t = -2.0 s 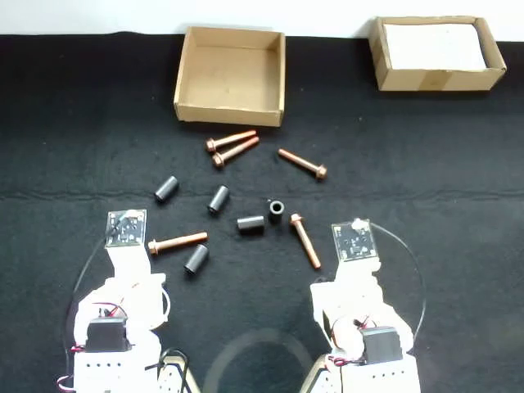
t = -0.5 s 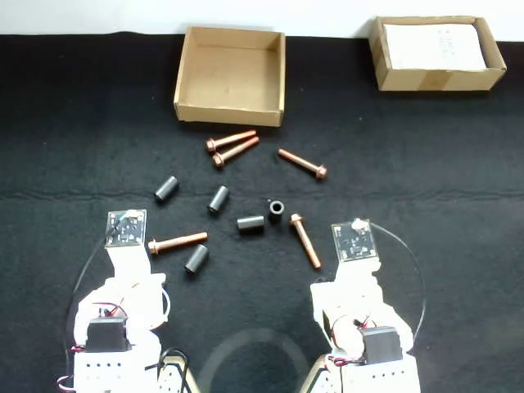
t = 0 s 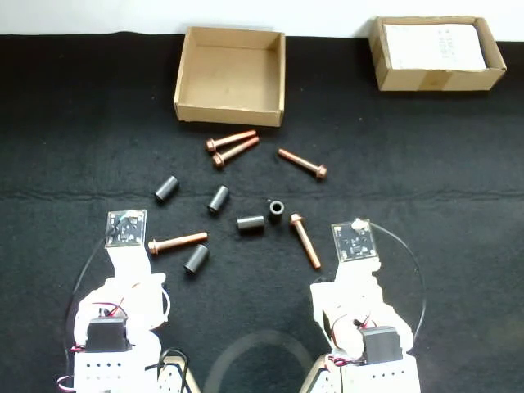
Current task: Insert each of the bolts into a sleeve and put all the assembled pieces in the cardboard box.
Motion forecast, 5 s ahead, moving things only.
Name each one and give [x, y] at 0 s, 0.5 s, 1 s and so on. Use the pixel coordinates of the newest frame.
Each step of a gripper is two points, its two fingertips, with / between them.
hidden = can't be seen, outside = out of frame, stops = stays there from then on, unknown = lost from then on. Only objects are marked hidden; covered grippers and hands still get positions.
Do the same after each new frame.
left gripper: [151, 283]/[161, 283] [151, 283]/[161, 283] [151, 283]/[161, 283] [151, 283]/[161, 283] [151, 283]/[161, 283] [151, 283]/[161, 283] [146, 281]/[157, 282] [124, 267]/[148, 269] [123, 249]/[186, 257] [133, 252]/[193, 254] [142, 254]/[200, 252]
right gripper: [318, 280]/[327, 279] [318, 280]/[327, 279] [318, 279]/[327, 278] [316, 260]/[326, 259] [313, 242]/[324, 240] [310, 223]/[322, 221] [323, 268]/[334, 266] [322, 267]/[333, 264] [317, 263]/[330, 259] [302, 249]/[323, 242] [287, 235]/[316, 225]

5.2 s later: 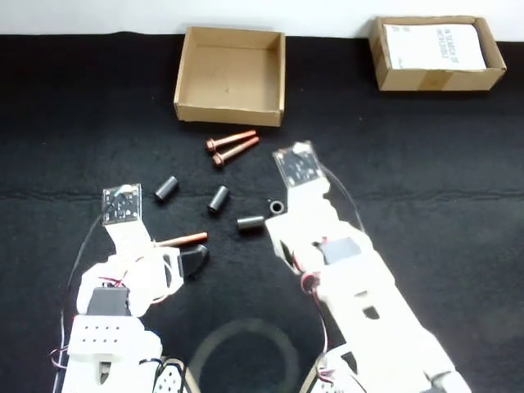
black cylindrical sleeve: [251, 223] [251, 223] [250, 220] [244, 216] stops
right gripper: [281, 229]/[313, 218] [258, 238]/[292, 222] [264, 224]/[296, 211] [258, 216]/[290, 203] [259, 213]/[291, 201] [264, 217]/[296, 204] [274, 208]/[307, 200] [278, 205]/[310, 199] [280, 205]/[311, 201] [278, 206]/[300, 203] [281, 199]/[299, 196]

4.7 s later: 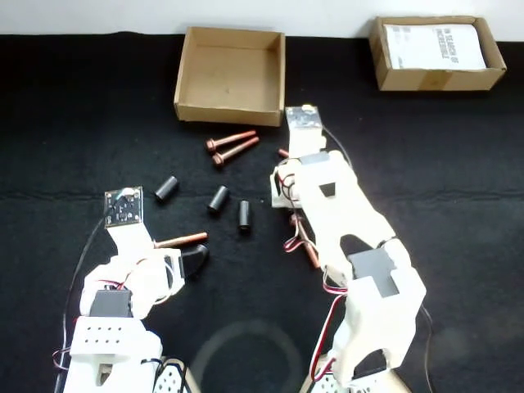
black cylindrical sleeve: hidden hidden hidden [420, 195] [424, 216] [430, 236] [437, 255] [440, 263] [439, 261] [438, 259] [437, 257]
copper flange bolt: [305, 241] [305, 241] [305, 241] [305, 241] [305, 241] [305, 241] [305, 241] [305, 241] [301, 241] [294, 242] [286, 242]
left gripper: [147, 256]/[205, 252] [149, 256]/[206, 253] [151, 258]/[209, 255] [144, 243]/[215, 248] [173, 227]/[244, 244] [216, 227]/[276, 243] [259, 227]/[309, 242] [276, 227]/[322, 240] [276, 226]/[313, 235] [277, 224]/[298, 230] [277, 224]/[292, 228]
right gripper: [282, 205]/[300, 203] [281, 194]/[298, 192] [309, 148]/[330, 146] [374, 180]/[402, 184] [405, 213]/[434, 220] [416, 230]/[440, 235] [426, 246]/[446, 250] [431, 253]/[449, 256] [430, 253]/[448, 256] stops

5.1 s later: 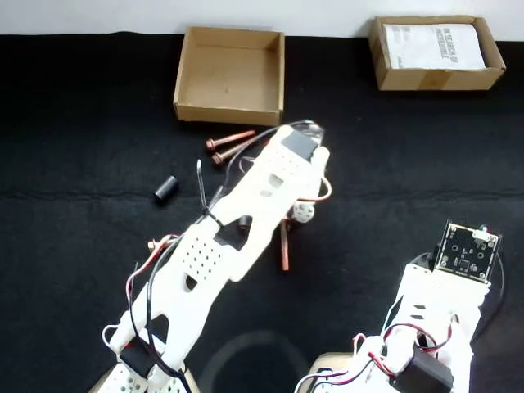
black cylindrical sleeve: [436, 257] [436, 257] [433, 256] [429, 254] [414, 247] [350, 214] [308, 202] [297, 202] [297, 202] [297, 203] [298, 196]
copper flange bolt: [284, 242] [287, 239] [284, 240] [282, 240] [277, 234] [264, 203] [244, 197] [243, 198] [273, 163] [291, 144] [295, 137]
left gripper: [278, 224]/[292, 228] [272, 216]/[296, 222] [273, 221]/[293, 226] [275, 226]/[291, 231] [273, 224]/[285, 228] [257, 192]/[272, 197] [236, 191]/[254, 196] [233, 192]/[255, 199] [264, 156]/[286, 161] [282, 134]/[301, 141] [287, 127]/[307, 133]
right gripper: [427, 252]/[445, 255] [427, 252]/[445, 255] [423, 251]/[442, 253] [419, 250]/[438, 252] [403, 243]/[423, 244] [338, 212]/[359, 212] [296, 201]/[317, 200] [285, 202]/[306, 200] [285, 202]/[306, 200] [285, 203]/[306, 201] [285, 194]/[306, 191]

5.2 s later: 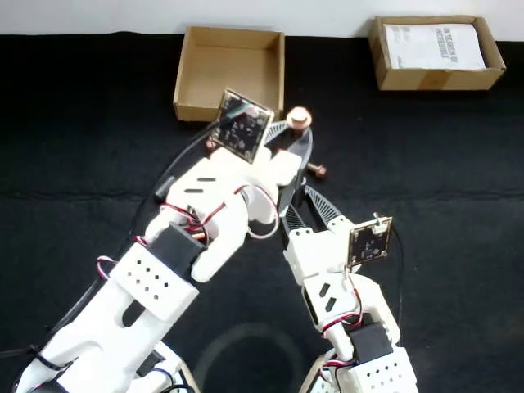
black cylindrical sleeve: [298, 193] [298, 193] [302, 194] hidden hidden [294, 209] [300, 205] [307, 190] [314, 171] [295, 85] hidden
copper flange bolt: [297, 134] [299, 147] [302, 153] [303, 155] [304, 174] [296, 196] [301, 197] [308, 181] [314, 162] [295, 76] [255, 29]
left gripper: [289, 124]/[309, 129] [291, 138]/[309, 145] [294, 147]/[313, 151] [295, 149]/[313, 154] [295, 169]/[312, 175] [278, 189]/[311, 206] [245, 210]/[292, 274] [192, 216]/[223, 258] [133, 217]/[142, 219] [111, 209]/[120, 211] [110, 221]/[119, 222]
right gripper: [286, 191]/[305, 187] [286, 191]/[305, 187] [291, 190]/[310, 186] [291, 191]/[310, 187] [289, 193]/[310, 189] [282, 195]/[304, 192] [283, 188]/[311, 190] [289, 174]/[318, 176] [296, 159]/[323, 159] [278, 76]/[307, 76] [243, 32]/[266, 28]

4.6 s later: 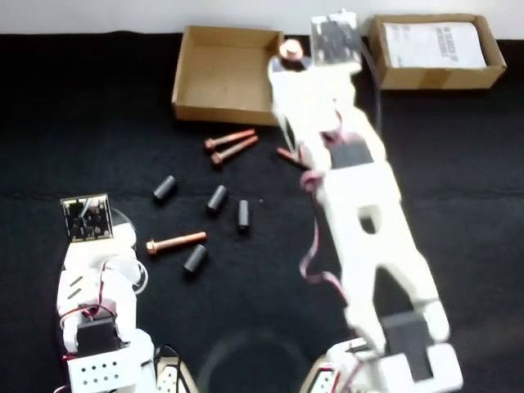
black cylindrical sleeve: [292, 66] hidden hidden hidden hidden hidden [227, 98] stops
copper flange bolt: [292, 57] [246, 22] hidden hidden hidden hidden [227, 88] stops
left gripper: [108, 208]/[117, 210] [110, 224]/[119, 225] stops
right gripper: [274, 58]/[304, 57] [235, 25]/[257, 21] [220, 57]/[240, 55] [209, 86]/[238, 76] [194, 70]/[249, 42] [217, 117]/[264, 101] [228, 169]/[268, 160] [222, 208]/[259, 200] [225, 214]/[256, 207] [237, 211]/[258, 208] [235, 183]/[252, 182]

